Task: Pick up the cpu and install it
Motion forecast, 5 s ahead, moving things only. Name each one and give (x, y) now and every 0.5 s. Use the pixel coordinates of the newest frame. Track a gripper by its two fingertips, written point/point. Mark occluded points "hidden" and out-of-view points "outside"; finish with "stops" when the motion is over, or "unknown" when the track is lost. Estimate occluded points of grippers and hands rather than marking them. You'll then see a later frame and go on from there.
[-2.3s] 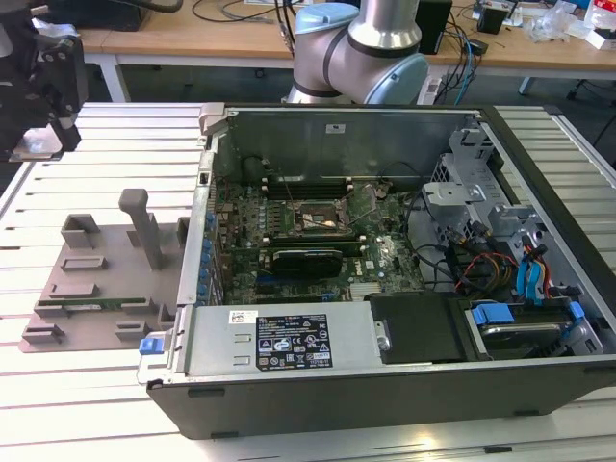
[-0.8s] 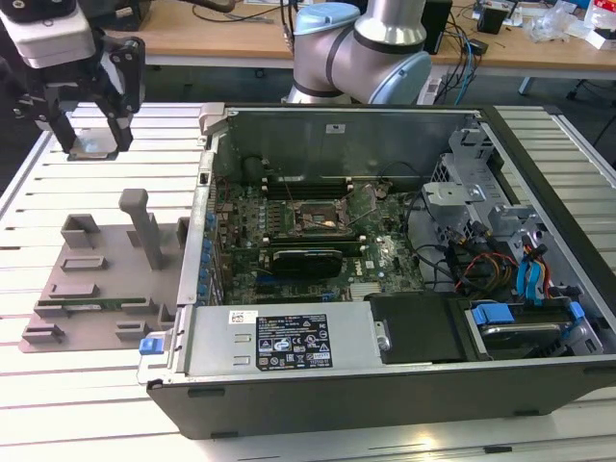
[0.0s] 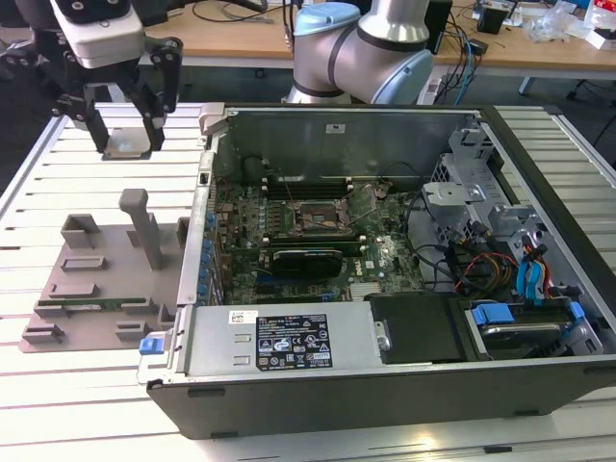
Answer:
silver square CPU: (128, 143) (148, 143) (171, 143) (194, 142) (214, 142) (223, 144) (230, 147) (240, 148) (251, 148) (267, 148) (281, 148)
gripper: (159, 150)/(115, 152) (182, 150)/(138, 151) (202, 149)/(158, 151) (224, 149)/(181, 151) (237, 149)/(194, 150) (248, 150)/(205, 151) (255, 153)/(213, 155) (258, 156)/(217, 158) (271, 153)/(231, 155) (289, 152)/(250, 153) (301, 152)/(263, 154)

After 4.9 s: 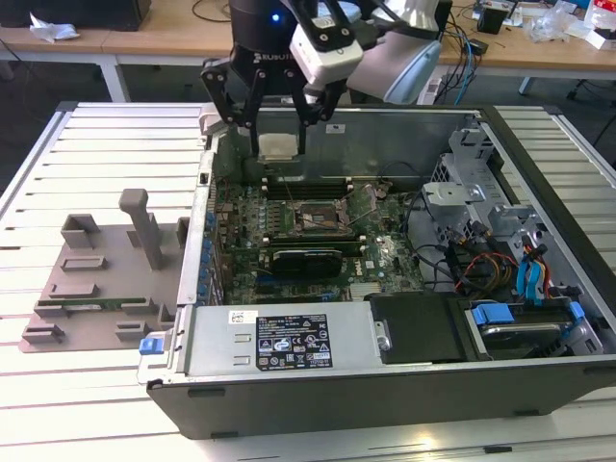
silver square CPU: (278, 148) (291, 149) (302, 150) (312, 153) (321, 155) (328, 158) (335, 161) (342, 164) (344, 169) (345, 175) (344, 180)
gripper: (299, 152)/(260, 154) (309, 153)/(271, 154) (321, 155)/(284, 156) (328, 157)/(291, 158) (337, 160)/(301, 161) (345, 162)/(309, 164) (352, 165)/(316, 166) (358, 167)/(322, 168) (360, 171)/(325, 173) (360, 179)/(326, 180) (359, 184)/(325, 186)

